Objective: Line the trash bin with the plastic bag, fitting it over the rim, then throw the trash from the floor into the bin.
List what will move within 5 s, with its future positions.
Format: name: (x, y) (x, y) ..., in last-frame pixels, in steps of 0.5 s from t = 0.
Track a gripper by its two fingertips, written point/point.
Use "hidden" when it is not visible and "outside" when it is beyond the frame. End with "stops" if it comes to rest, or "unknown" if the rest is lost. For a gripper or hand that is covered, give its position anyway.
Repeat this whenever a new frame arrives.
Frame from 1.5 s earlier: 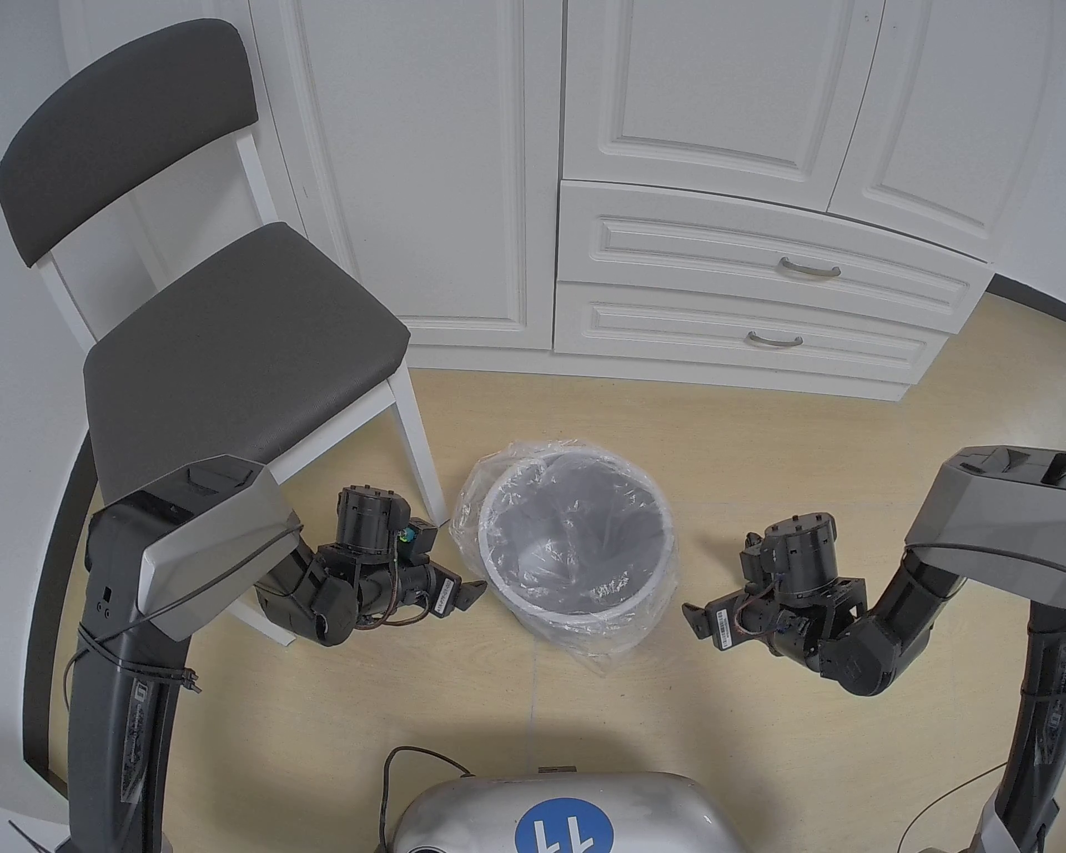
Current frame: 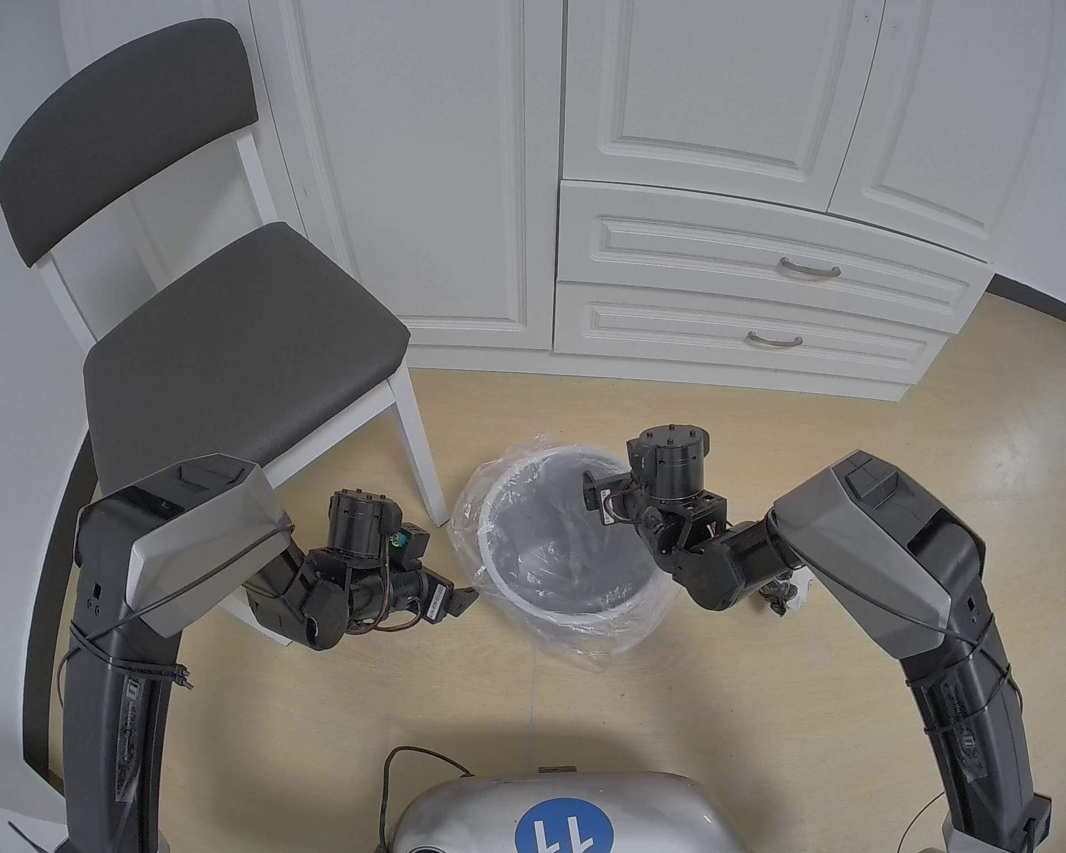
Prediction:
robot's left gripper: (415, 555)/(476, 589) (414, 554)/(475, 588) (414, 549)/(475, 584) (410, 548)/(472, 583) (404, 540)/(465, 577) (399, 535)/(459, 571) (397, 529)/(458, 565) (396, 530)/(457, 565) (394, 529)/(455, 565) (396, 529)/(457, 564) (404, 532)/(464, 569)
robot's right gripper: (590, 473)/(662, 456) (596, 436)/(668, 427) (599, 440)/(670, 435) (616, 433)/(687, 427) (652, 453)/(723, 447) (650, 482)/(719, 479) (672, 479)/(738, 493) (655, 502)/(721, 513) (670, 488)/(733, 501) (676, 493)/(736, 507) (674, 520)/(732, 533)

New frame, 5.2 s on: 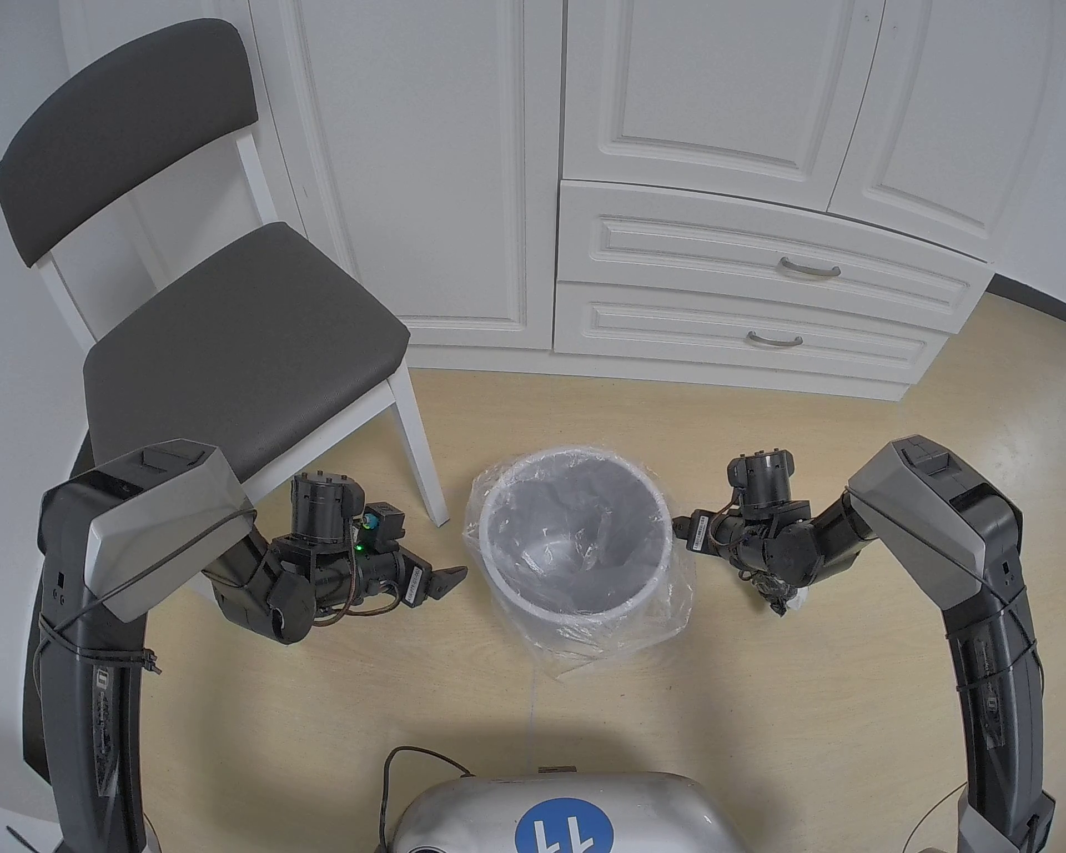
robot's left gripper: (404, 533)/(464, 568) (395, 513)/(456, 547) (444, 506)/(516, 522) (451, 548)/(525, 565) (410, 542)/(480, 567) (400, 527)/(467, 549) (407, 544)/(472, 564) (412, 544)/(476, 563) (412, 549)/(476, 568) (411, 549)/(475, 568) (404, 538)/(468, 556)
robot's right gripper: (673, 526)/(732, 538) (684, 528)/(744, 541) (681, 525)/(748, 536) (683, 526)/(753, 532) (685, 522)/(756, 527) (685, 521)/(756, 525) (678, 524)/(750, 528) (611, 517)/(689, 515) (533, 522)/(611, 513) (510, 576)/(589, 568) (490, 643)/(574, 629)

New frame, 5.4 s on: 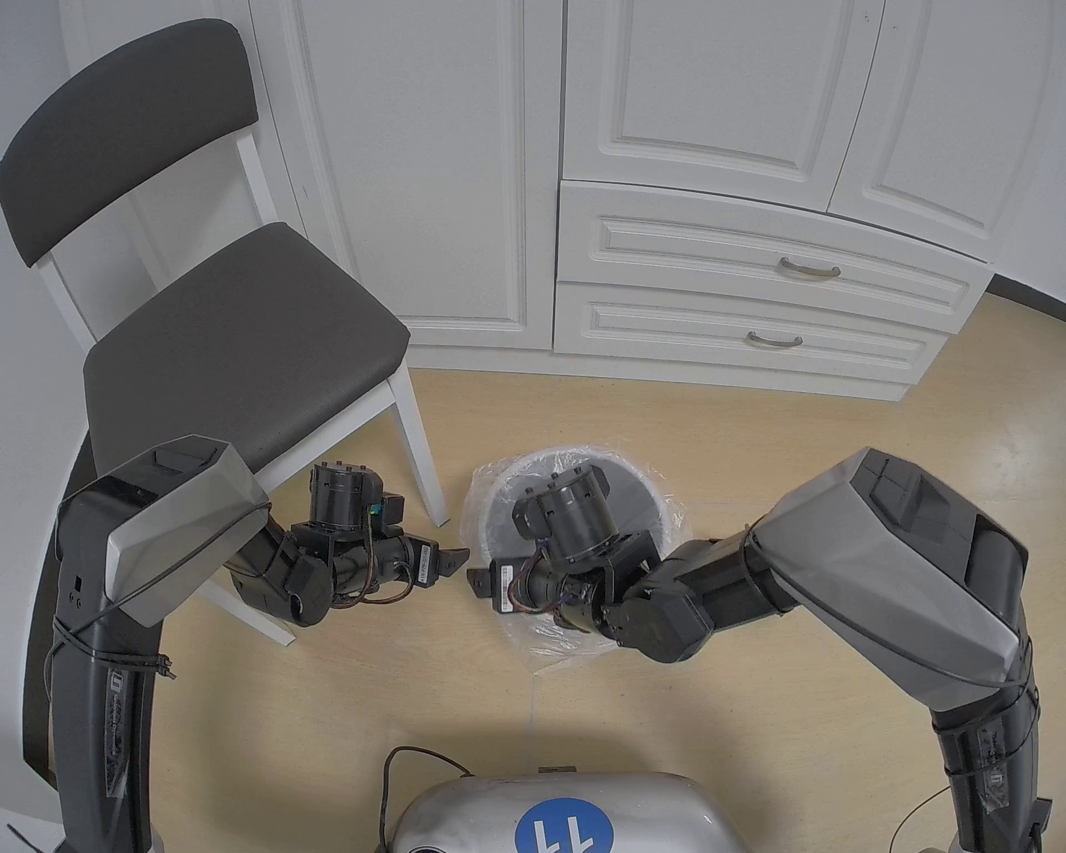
robot's left gripper: (401, 533)/(466, 551) (398, 530)/(463, 547) (394, 528)/(459, 545) (394, 526)/(458, 543) (395, 523)/(460, 541) (389, 503)/(458, 526) (372, 502)/(449, 538) (285, 498)/(379, 541) (191, 497)/(287, 529) (156, 455)/(258, 500) (136, 436)/(240, 482)
robot's right gripper: (474, 573)/(558, 567) (485, 572)/(562, 569) (469, 630)/(549, 619) (470, 609)/(552, 598) (531, 603)/(620, 587) (671, 526)/(756, 496) (732, 511)/(818, 464) (810, 491)/(891, 431) (830, 477)/(912, 417) (857, 427)/(943, 376) (834, 485)/(916, 436)

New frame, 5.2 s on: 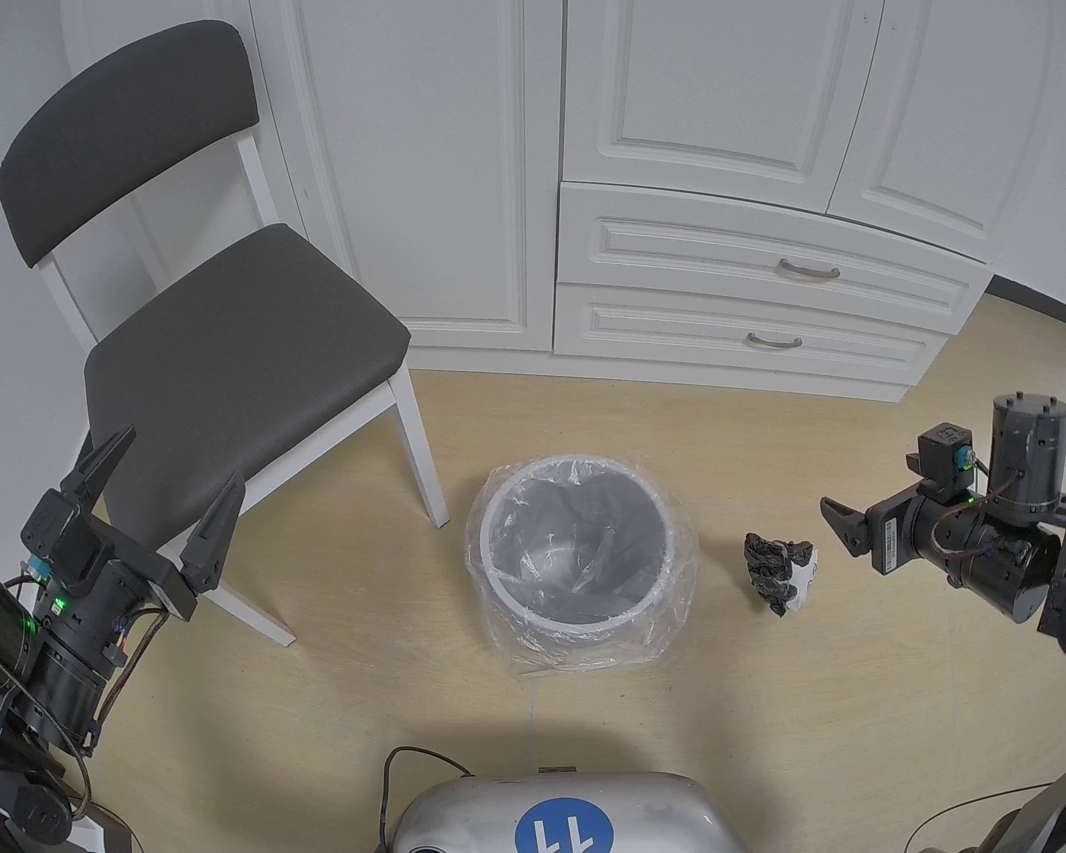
crumpled black and white trash: (779, 573) (779, 573) (779, 573) (779, 573) (779, 577) (779, 581) (780, 583) (784, 587) (789, 581) (794, 561) (724, 529)
robot's left gripper: (131, 432)/(235, 478) (125, 428)/(229, 473) (121, 418)/(224, 460) (112, 411)/(214, 450) (97, 406)/(197, 440) (96, 408)/(195, 440) (100, 415)/(199, 448) (104, 420)/(203, 454) (104, 419)/(203, 453) (84, 398)/(182, 426) (53, 370)/(148, 388)
robot's right gripper: (828, 502)/(908, 462) (841, 517)/(916, 499) (790, 530)/(858, 519) (757, 526)/(817, 526) (752, 541)/(806, 550) (753, 560)/(804, 572) (755, 580)/(806, 591) (766, 584)/(799, 591) (780, 593)/(784, 593) (789, 558)/(793, 559) (778, 513)/(784, 514)

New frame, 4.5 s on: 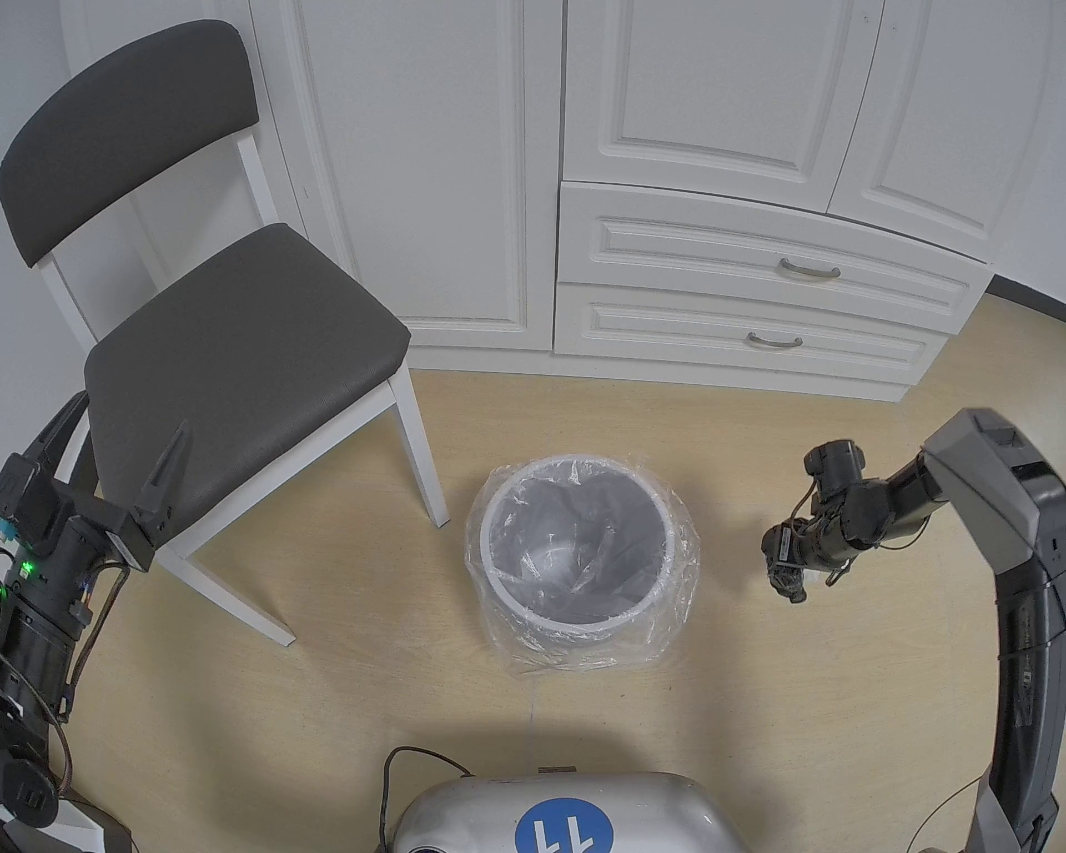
crumpled black and white trash: (794, 561) (724, 529) (654, 496) (594, 489) (552, 520) (541, 553) (532, 574) (531, 573) (541, 560) (556, 564) (568, 583)
robot's left gripper: (84, 398)/(182, 426) (53, 370)/(148, 388) (49, 367)/(143, 385) (37, 374)/(131, 394) (14, 378)/(104, 395) (18, 383)/(108, 401) stops
robot's right gripper: (789, 558)/(793, 559) (778, 513)/(784, 514) (675, 495)/(681, 497) (582, 452)/(587, 459) (546, 511)/(551, 517) (546, 541)/(551, 546) (523, 586)/(529, 590) (534, 552)/(539, 557) (528, 581)/(533, 585) (561, 555)/(565, 560) (565, 586)/(570, 590)

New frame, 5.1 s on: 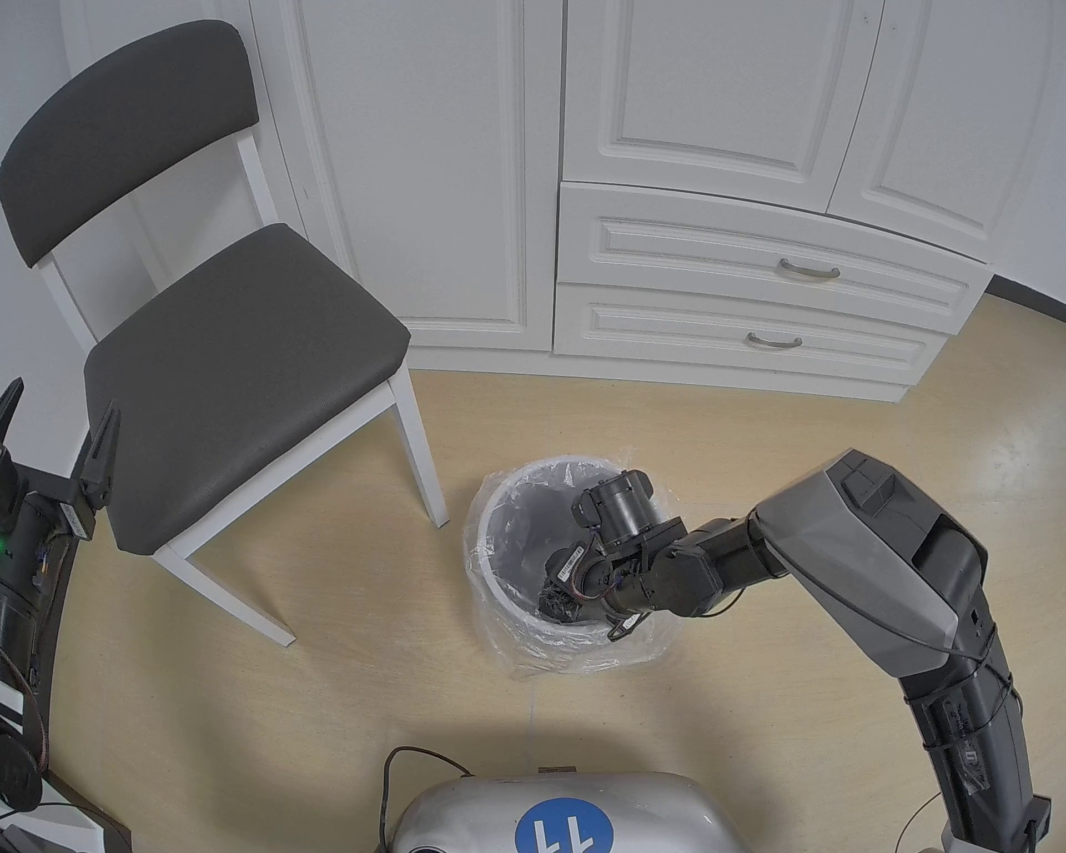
crumpled black and white trash: (570, 586) (559, 561) (540, 546) (544, 555) (556, 566) (548, 570) (531, 571) stops
robot's left gripper: (20, 387)/(111, 406) (21, 389)/(112, 409) (23, 390)/(114, 412) (27, 397)/(119, 421) (26, 394)/(117, 417) (27, 396)/(119, 420) (28, 397)/(119, 421) (29, 399)/(121, 424) (30, 399)/(122, 424) (37, 404)/(129, 431) (42, 408)/(135, 437)
robot's right gripper: (569, 591)/(573, 595) (563, 563)/(568, 567) (528, 543)/(532, 547) (539, 549)/(544, 552) (558, 558)/(562, 562) (550, 558)/(573, 575) (532, 547)/(590, 589) (532, 547)/(591, 588) (543, 526)/(606, 568) (554, 526)/(625, 561) (580, 560)/(660, 564)

